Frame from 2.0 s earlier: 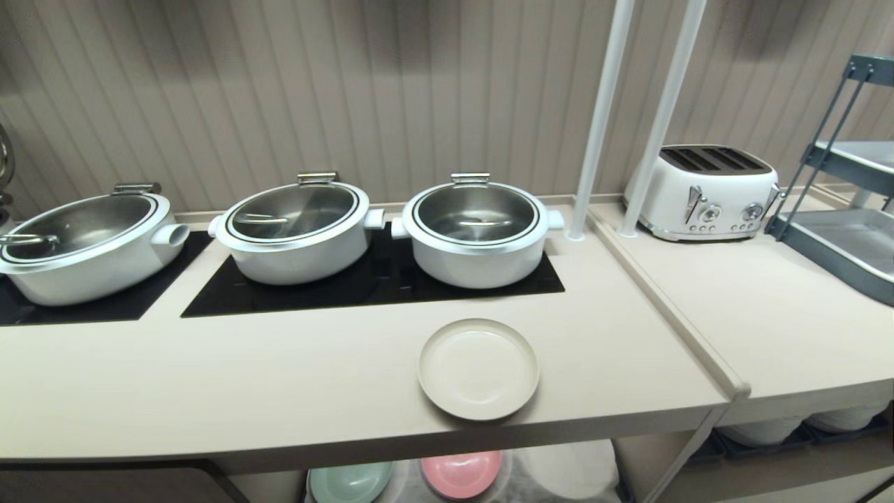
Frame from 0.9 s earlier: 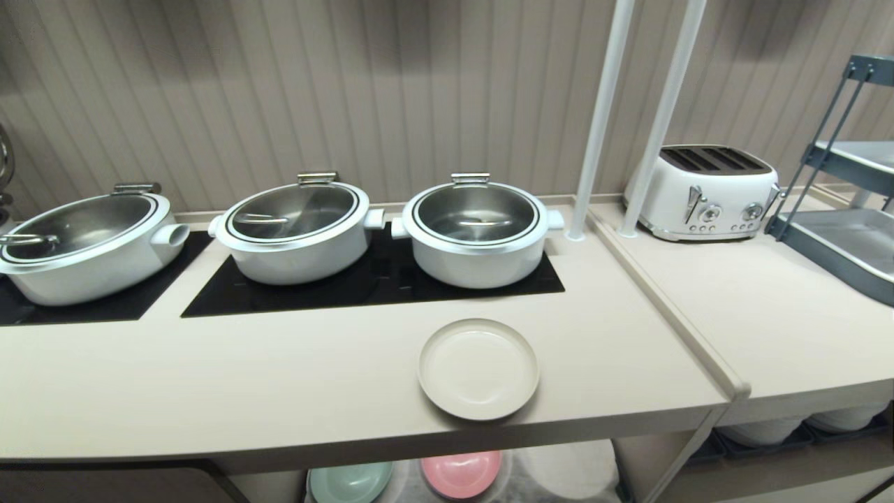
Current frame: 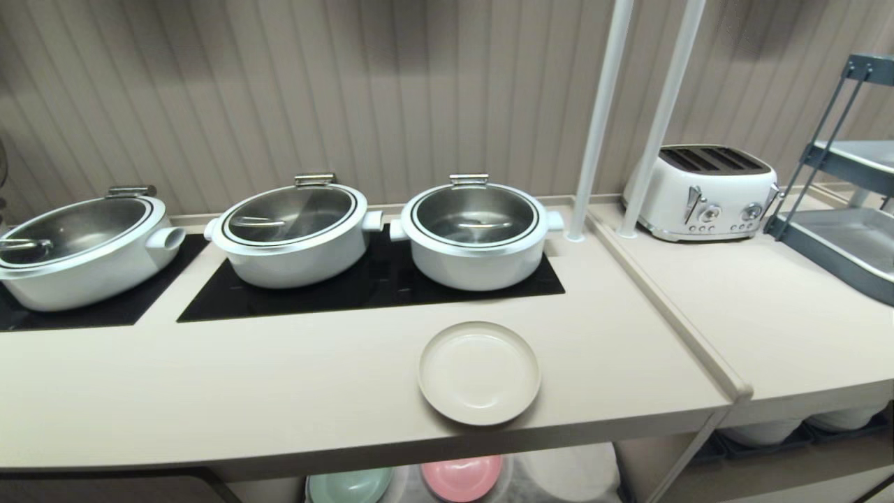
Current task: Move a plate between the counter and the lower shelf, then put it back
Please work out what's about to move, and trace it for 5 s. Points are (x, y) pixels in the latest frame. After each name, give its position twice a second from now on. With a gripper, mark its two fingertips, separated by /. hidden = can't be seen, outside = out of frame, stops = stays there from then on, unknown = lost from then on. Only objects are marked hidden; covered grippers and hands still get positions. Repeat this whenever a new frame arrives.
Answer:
beige plate: (479, 373) (430, 372) (370, 372) (336, 374) stops
robot's left gripper: outside outside outside outside outside outside outside outside (45, 406)/(48, 404) (148, 391)/(151, 390) (214, 360)/(216, 359)

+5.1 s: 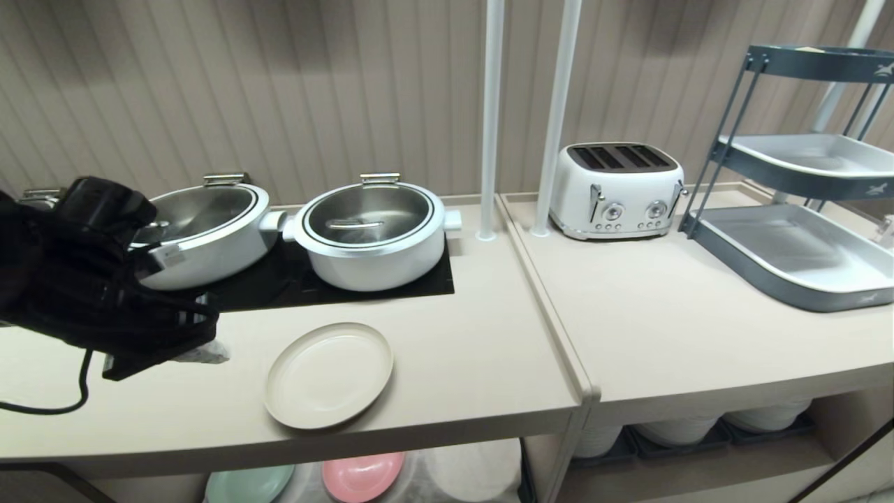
robot's left gripper: (221, 358)/(223, 357) (232, 373)/(234, 372) (259, 377)/(263, 375) (244, 373)/(284, 360) (238, 373)/(292, 358) (236, 373)/(295, 361) (243, 381)/(303, 370) (246, 384)/(307, 376) (248, 383)/(308, 375) (265, 379)/(294, 375) (278, 378)/(280, 378)

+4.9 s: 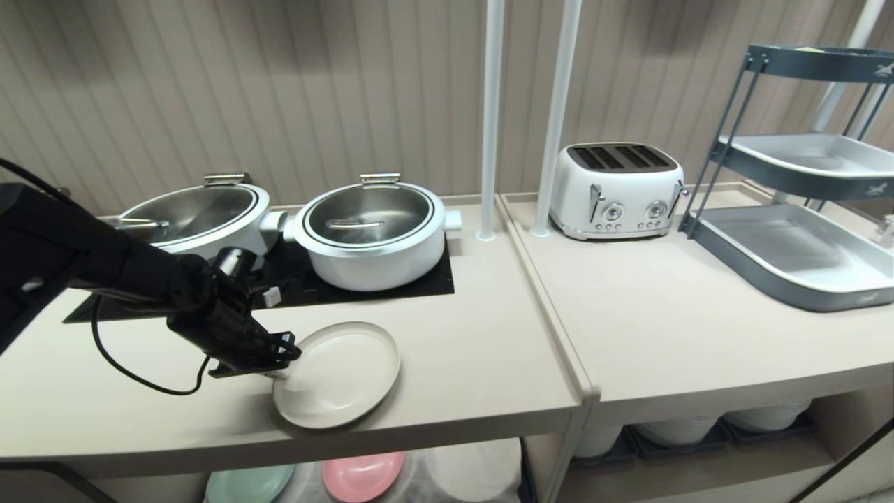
beige plate: (337, 374) (337, 374) (326, 395) (312, 415) (289, 431) (274, 452) (266, 480) (261, 494) (260, 498) stops
robot's left gripper: (278, 378)/(280, 378) (278, 379)/(280, 378) (268, 394)/(270, 393) (243, 418)/(245, 417) (214, 437)/(216, 436) (191, 464)/(194, 463) (173, 502)/(175, 501) outside outside outside outside

